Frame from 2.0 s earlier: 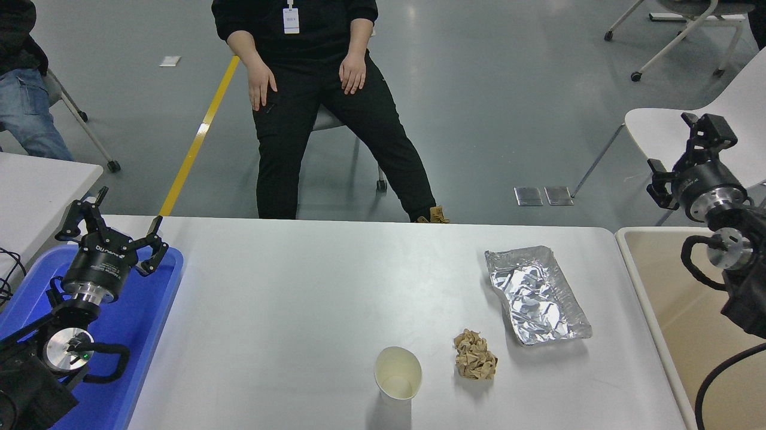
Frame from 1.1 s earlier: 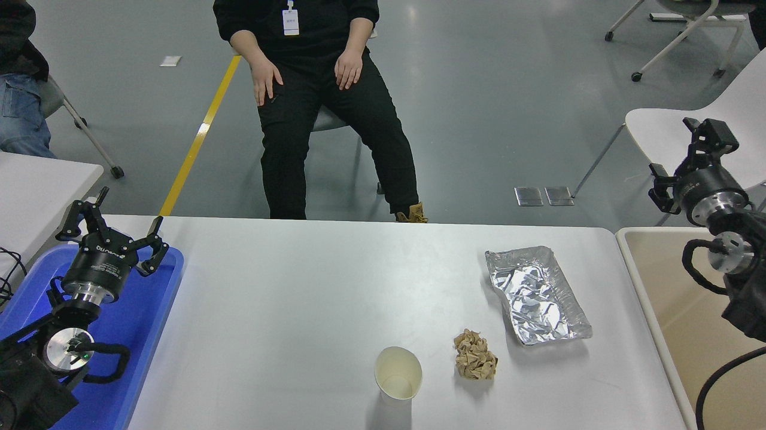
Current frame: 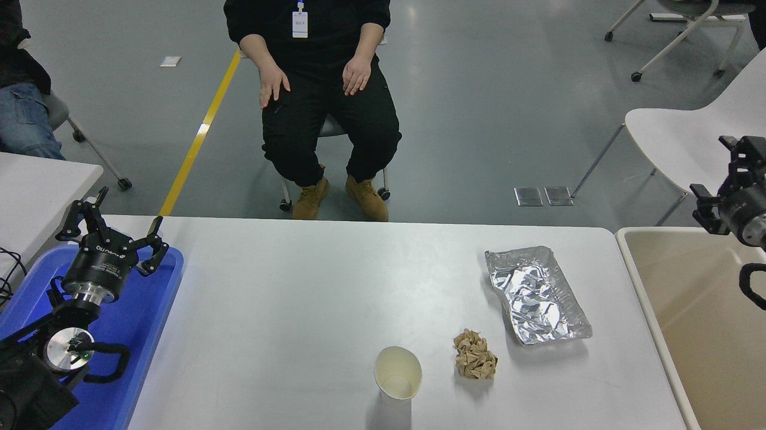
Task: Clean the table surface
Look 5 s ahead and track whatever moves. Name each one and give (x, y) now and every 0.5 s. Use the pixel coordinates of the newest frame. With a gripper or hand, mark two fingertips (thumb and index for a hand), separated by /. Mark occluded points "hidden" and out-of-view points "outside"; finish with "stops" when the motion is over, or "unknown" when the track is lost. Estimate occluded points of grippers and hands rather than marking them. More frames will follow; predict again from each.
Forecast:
white paper cup: (397, 375) (397, 375) (397, 375) (397, 375) (397, 375) (397, 375) (397, 375) (397, 375) (397, 375) (403, 375) (398, 352)
right gripper: (692, 186)/(722, 139) (670, 204)/(670, 157) (625, 180)/(608, 139) (510, 215)/(491, 204) (437, 261)/(424, 271) (416, 311)/(394, 338) (418, 329)/(392, 361) (418, 337)/(392, 368) (418, 344)/(394, 372) (415, 354)/(402, 368) (408, 336)/(405, 340)
human hand on the left: (290, 90)/(276, 100) (305, 80)/(298, 96) (308, 72)/(303, 85) (300, 59)/(298, 70) (292, 50)/(291, 60) (281, 45)/(280, 53) (280, 45)/(280, 53) (276, 45)/(276, 54) stops
human hand on the right: (343, 81)/(346, 94) (348, 75)/(352, 88) (346, 61)/(351, 74) (334, 45)/(341, 59) (323, 35)/(332, 49) (309, 29)/(320, 42) (309, 27)/(319, 41) (309, 25)/(319, 39) (312, 24)/(321, 37) stops

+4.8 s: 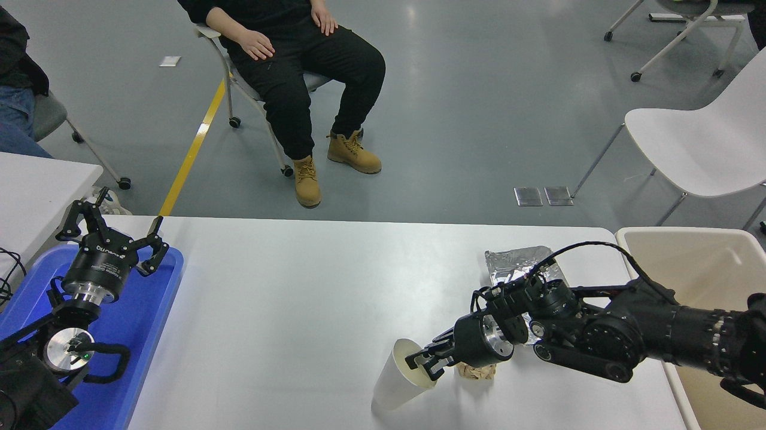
white paper cup: (402, 375) (391, 313) (530, 201) (658, 147) (745, 193) hidden (735, 300) (728, 300) hidden hidden hidden
right gripper: (412, 357)/(408, 362) (401, 299)/(399, 303) (541, 199)/(538, 203) (672, 152)/(667, 156) (740, 170)/(735, 174) outside (742, 293)/(737, 296) (731, 294)/(726, 298) (728, 292)/(720, 298) (737, 264)/(725, 271) (737, 196)/(733, 197)

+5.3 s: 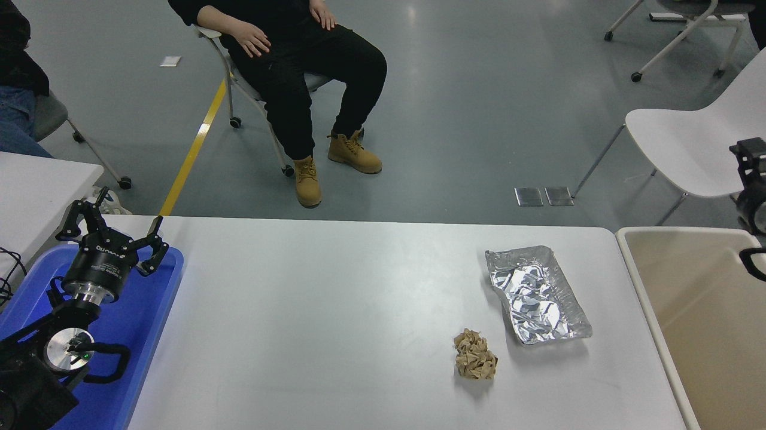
right gripper: (731, 148)/(742, 141) (661, 129)/(691, 78) (625, 144)/(668, 100) (622, 167)/(668, 129) (631, 181)/(650, 140) (623, 218)/(608, 191) (565, 261)/(560, 260) (550, 292)/(548, 296) (548, 295)/(554, 305) (551, 295)/(562, 311) (556, 291)/(562, 301)
human hand on the left: (272, 44)/(269, 51) (272, 44)/(269, 51) (272, 44)/(269, 51) (272, 44)/(269, 51) (272, 44)/(269, 51) (272, 44)/(270, 51) (272, 44)/(270, 51) (271, 44)/(269, 52) (268, 45)/(266, 54) (255, 46)/(251, 60) (244, 54)/(237, 67)
human hand on the right: (311, 14)/(323, 29) (311, 14)/(323, 29) (311, 14)/(323, 29) (311, 14)/(323, 29) (311, 14)/(323, 29) (311, 15)/(323, 29) (312, 15)/(324, 29) (311, 15)/(323, 29) (310, 17)/(320, 31) (307, 24)/(316, 38) (300, 35)/(306, 48)

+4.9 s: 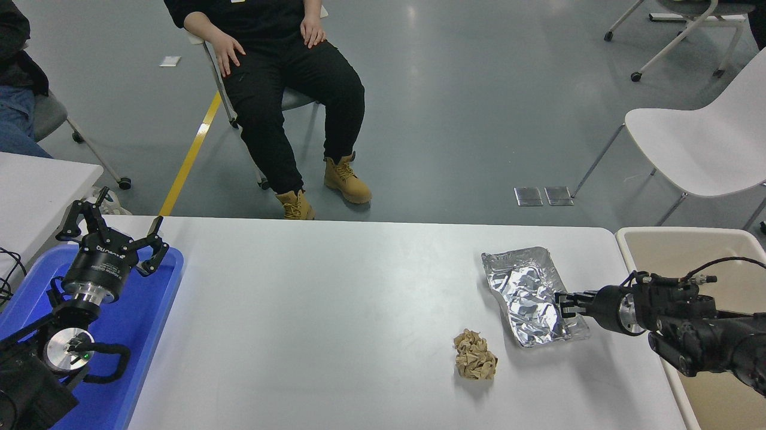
aluminium foil tray: (535, 296) (535, 267) (586, 205) (656, 155) (740, 172) (757, 245) (748, 275) (725, 313) (718, 319) hidden hidden
right gripper: (555, 296)/(561, 307) (558, 268)/(563, 278) (607, 217)/(612, 223) (670, 179)/(673, 184) outside outside outside (747, 327)/(742, 333) (742, 326)/(734, 333) (747, 287)/(737, 295) (748, 184)/(740, 186)
human hand on the left: (245, 53)/(238, 66) (237, 61)/(230, 74) (245, 49)/(242, 60) (245, 43)/(242, 53) (254, 43)/(253, 53) (267, 51)/(268, 63) (293, 68)/(296, 80) (312, 84)/(317, 98) (309, 81)/(313, 95) (288, 67)/(291, 78) (263, 56)/(261, 67)
human hand on the right: (300, 33)/(306, 47) (298, 43)/(302, 55) (302, 32)/(308, 44) (299, 21)/(303, 33) (305, 20)/(312, 32) (315, 25)/(323, 38) (335, 34)/(345, 49) (350, 46)/(364, 62) (347, 44)/(361, 60) (331, 34)/(342, 48) (312, 27)/(319, 41)

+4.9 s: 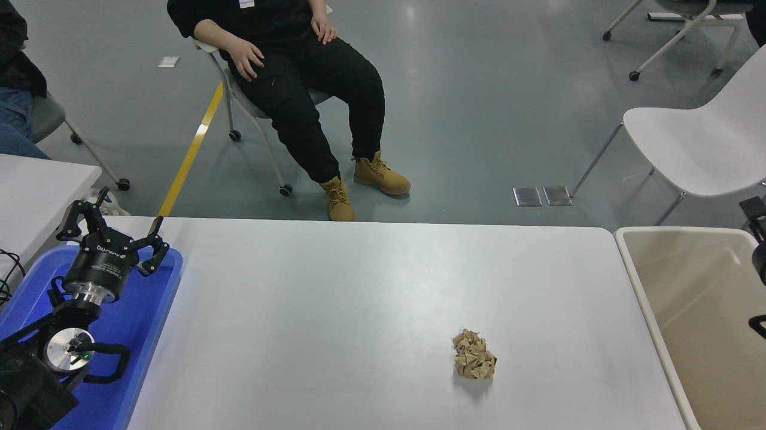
crumpled brown paper ball: (475, 356) (475, 356) (475, 356) (475, 356) (475, 356) (475, 356) (475, 356) (475, 356) (475, 356) (472, 355) (464, 337)
right gripper: (754, 198)/(741, 203) (722, 124)/(737, 119) (615, 168)/(607, 147) (527, 228)/(503, 217) (518, 308)/(491, 337) (484, 319)/(461, 357) (487, 323)/(462, 358) (483, 331)/(459, 365) (479, 335)/(456, 365) (479, 341)/(457, 367) (468, 329)/(458, 341)
human hand on the left: (263, 56)/(262, 67) (260, 56)/(257, 66) (264, 64)/(262, 76) (267, 72)/(264, 86) (266, 74)/(263, 88) (267, 68)/(264, 82) (268, 57)/(266, 68) (260, 48)/(258, 58) (245, 48)/(241, 58) (244, 51)/(240, 60) (244, 53)/(241, 64)
human hand on the right: (312, 27)/(320, 41) (309, 27)/(316, 41) (314, 34)/(321, 49) (318, 42)/(326, 57) (318, 44)/(327, 60) (320, 39)/(328, 54) (318, 29)/(325, 44) (312, 23)/(318, 36) (302, 26)/(306, 38) (301, 30)/(306, 42) (301, 32)/(307, 45)

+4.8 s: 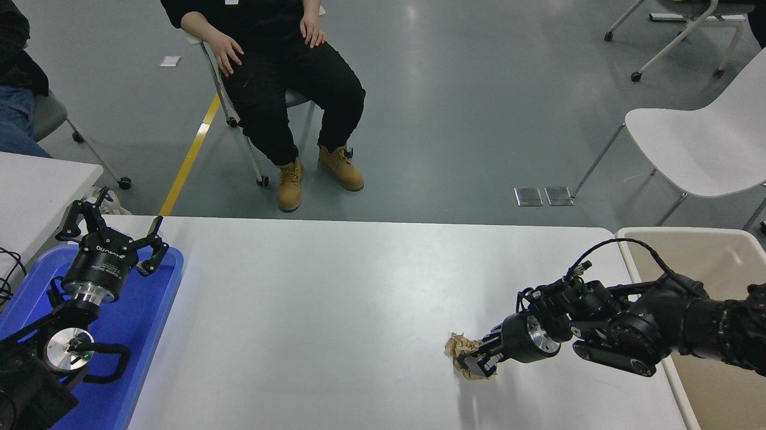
crumpled brown paper ball: (469, 356) (454, 305) (466, 229) (584, 189) (693, 163) (742, 203) (753, 263) (744, 296) (732, 305) (730, 308) hidden
right gripper: (475, 346)/(461, 360) (457, 299)/(454, 310) (461, 226)/(469, 236) (583, 184)/(592, 188) (696, 156)/(705, 156) (749, 184)/(758, 183) outside (754, 284)/(760, 286) (740, 293)/(749, 289) (736, 290)/(746, 285) (737, 279)/(748, 275)
human hand on the left: (243, 53)/(241, 64) (244, 53)/(241, 64) (244, 53)/(241, 64) (244, 53)/(240, 64) (244, 53)/(240, 64) (244, 53)/(241, 64) (244, 53)/(241, 64) (244, 53)/(241, 64) (244, 53)/(241, 64) (235, 51)/(231, 61) (216, 40)/(209, 48)
human hand on the right: (300, 32)/(306, 45) (302, 32)/(308, 45) (303, 31)/(309, 44) (302, 31)/(309, 44) (302, 31)/(309, 44) (302, 31)/(309, 44) (302, 31)/(309, 44) (302, 31)/(309, 44) (302, 31)/(309, 44) (305, 27)/(312, 38) (312, 18)/(318, 26)

